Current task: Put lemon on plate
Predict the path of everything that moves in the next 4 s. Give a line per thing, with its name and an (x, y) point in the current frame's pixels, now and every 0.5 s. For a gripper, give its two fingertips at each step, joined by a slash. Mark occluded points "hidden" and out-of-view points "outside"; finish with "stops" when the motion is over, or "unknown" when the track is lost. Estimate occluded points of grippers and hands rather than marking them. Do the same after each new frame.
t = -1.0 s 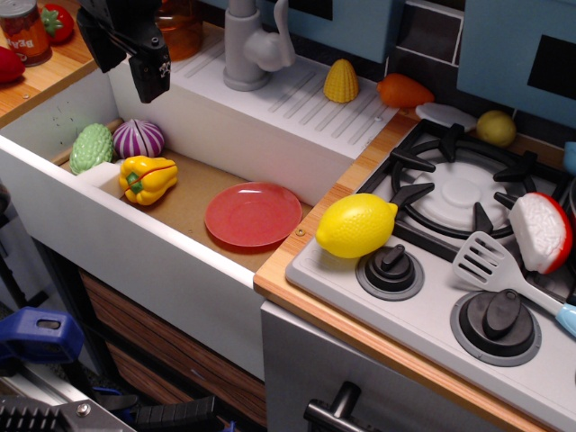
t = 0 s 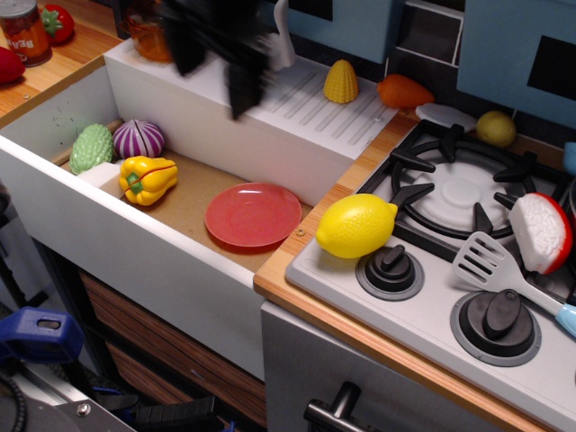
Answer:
large yellow lemon: (356, 225) (356, 225) (356, 225) (356, 225) (356, 225) (344, 218) (332, 212) (287, 173) (279, 169)
black robot gripper: (184, 73)/(237, 118) (251, 124)/(303, 176) (318, 157)/(375, 210) (322, 183)/(376, 233) (329, 204)/(382, 253) (326, 199)/(375, 244) (322, 194)/(369, 236) (282, 160)/(322, 196) (280, 162)/(311, 193)

